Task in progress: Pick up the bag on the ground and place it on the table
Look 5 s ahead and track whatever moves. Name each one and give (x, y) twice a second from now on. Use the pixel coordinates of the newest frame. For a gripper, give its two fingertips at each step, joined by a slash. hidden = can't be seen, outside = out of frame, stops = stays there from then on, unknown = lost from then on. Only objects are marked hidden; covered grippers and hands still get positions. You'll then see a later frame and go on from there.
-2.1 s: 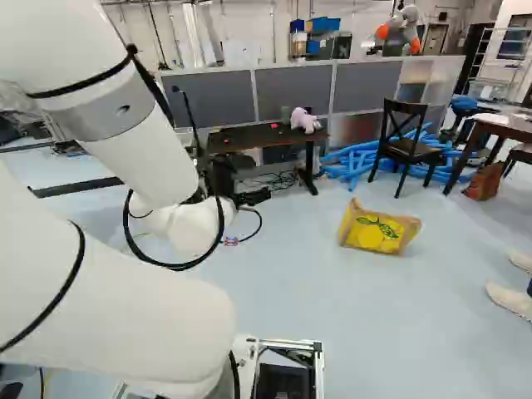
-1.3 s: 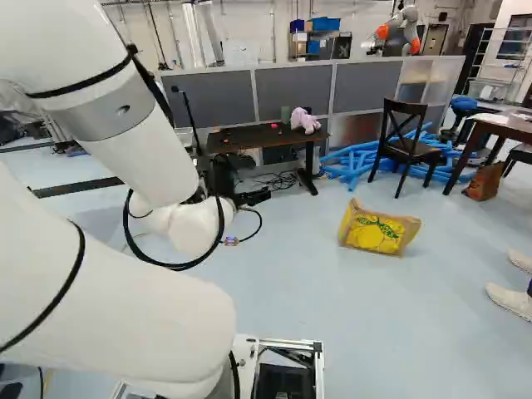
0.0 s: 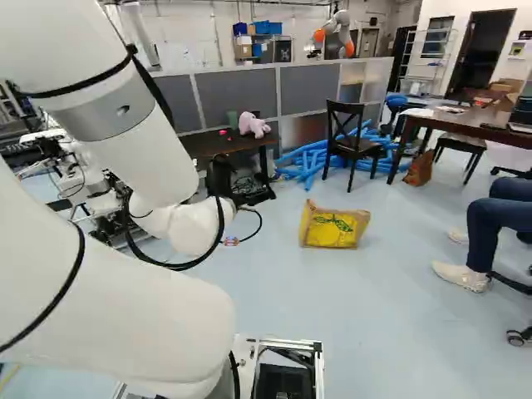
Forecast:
yellow lemon-print tote bag: (332, 227) (312, 229) (304, 239) (296, 248) (291, 260) (289, 274) (288, 283) stops
black gripper with orange fingertips: (270, 193)/(254, 169) (270, 193)/(254, 169) (270, 193)/(254, 169) (270, 193)/(254, 169) (270, 193)/(254, 169) (270, 193)/(254, 169) (271, 191)/(254, 167) (275, 190)/(259, 167) (279, 189)/(264, 166) (285, 193)/(272, 171) (291, 200)/(279, 178)

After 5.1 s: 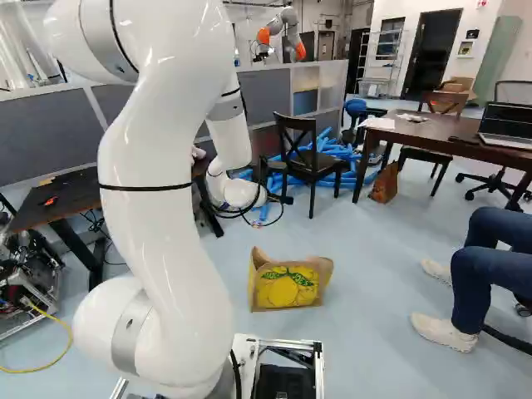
black gripper with orange fingertips: (293, 201)/(280, 180) (292, 211)/(281, 189) (292, 221)/(282, 198) (289, 231)/(281, 208) (286, 240)/(280, 218) (284, 247)/(279, 224) (283, 253)/(278, 230) (286, 259)/(281, 236) (287, 264)/(282, 242) (289, 271)/(284, 249) (290, 277)/(287, 255)

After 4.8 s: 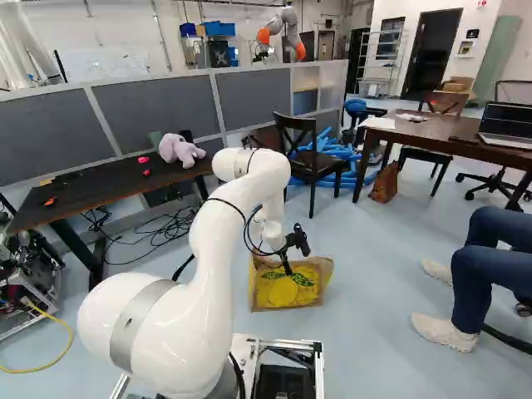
yellow lemon-print tote bag: (288, 283) (288, 283) (288, 283) (288, 281) (285, 278) (282, 276) (276, 272) (270, 271) (265, 273) (259, 276) (254, 279)
black gripper with orange fingertips: (290, 275)/(286, 253) (291, 280)/(288, 258) (294, 283)/(290, 262) (291, 274)/(290, 268) (289, 270)/(288, 267) (287, 267)/(286, 263) (282, 262)/(281, 259) (276, 261)/(275, 257) (270, 262)/(269, 259) (262, 266)/(262, 263) (257, 270)/(256, 267)

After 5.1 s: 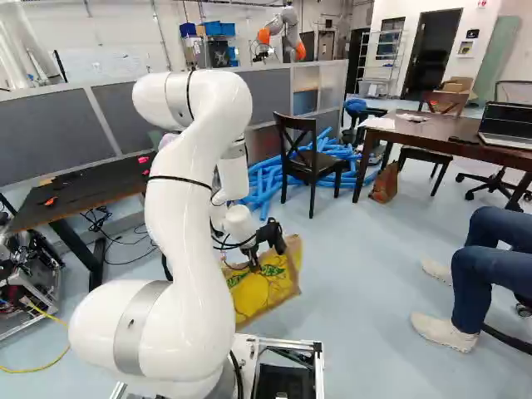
yellow lemon-print tote bag: (254, 280) (253, 278) (251, 275) (248, 271) (246, 265) (242, 258) (239, 252) (236, 246) (235, 240) (234, 234) (233, 228)
black gripper with orange fingertips: (256, 271)/(255, 268) (254, 270)/(254, 267) (253, 266)/(252, 263) (251, 261)/(250, 257) (250, 255)/(249, 252) (248, 249)/(247, 246) (247, 244)/(246, 240) (247, 237)/(246, 233) (248, 229)/(246, 226) (248, 221)/(247, 217) (249, 213)/(248, 209)

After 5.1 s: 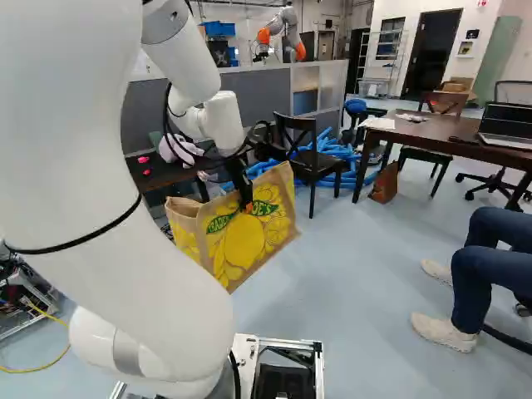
yellow lemon-print tote bag: (233, 227) (228, 219) (222, 213) (217, 206) (213, 197) (207, 185) (196, 173) (183, 163) (180, 161) stops
black gripper with orange fingertips: (249, 211)/(248, 208) (247, 202)/(245, 199) (242, 195)/(241, 192) (238, 188)/(237, 185) (235, 178)/(234, 175) (230, 164)/(229, 161) (220, 151)/(218, 148) (204, 142)/(203, 139) (200, 139)/(198, 136) stops

